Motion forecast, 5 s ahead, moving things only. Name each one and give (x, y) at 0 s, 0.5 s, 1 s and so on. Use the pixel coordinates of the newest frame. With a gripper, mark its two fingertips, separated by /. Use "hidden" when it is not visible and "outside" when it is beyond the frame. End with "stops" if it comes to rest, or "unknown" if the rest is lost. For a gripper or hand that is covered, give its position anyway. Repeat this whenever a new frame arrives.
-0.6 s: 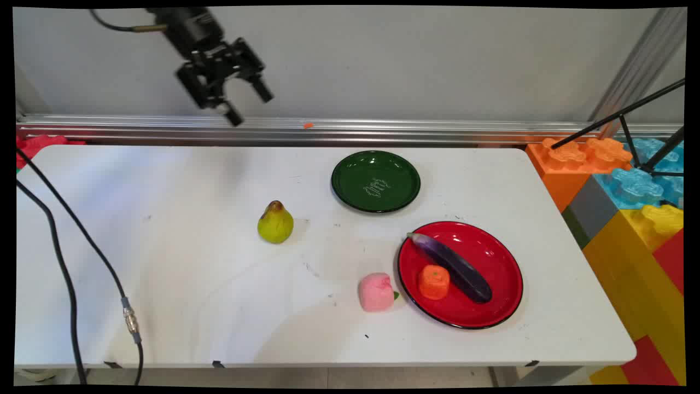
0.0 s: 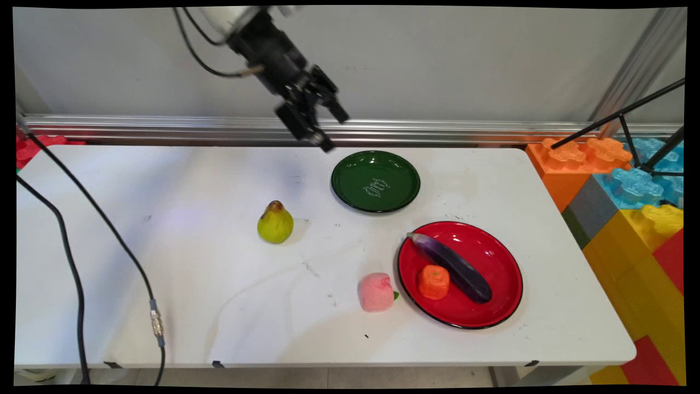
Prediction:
purple eggplant: (453, 267) (453, 267) (453, 267) (453, 267) (453, 267) (453, 267) (457, 265) (462, 263) (467, 262) (475, 239) (462, 214)
black two-finger gripper: (329, 148)/(343, 119) (375, 180)/(389, 147) (411, 213)/(424, 177) (417, 239)/(432, 204) (420, 250)/(436, 215) (422, 256)/(439, 222) (426, 254)/(441, 226) (429, 251)/(442, 229) (433, 248)/(443, 233) (440, 230)/(449, 216) (425, 211)/(433, 196)

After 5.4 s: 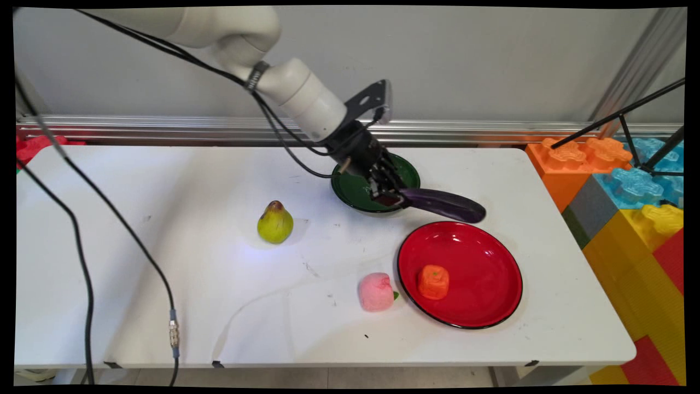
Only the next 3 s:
purple eggplant: (439, 202) (404, 201) (370, 214) (354, 228) (352, 231) stops
black two-finger gripper: (401, 205)/(408, 192) (370, 208)/(376, 195) (341, 222)/(346, 209) (327, 236)/(331, 224) (327, 239)/(331, 227) (325, 243)/(330, 230) (324, 245)/(328, 232)

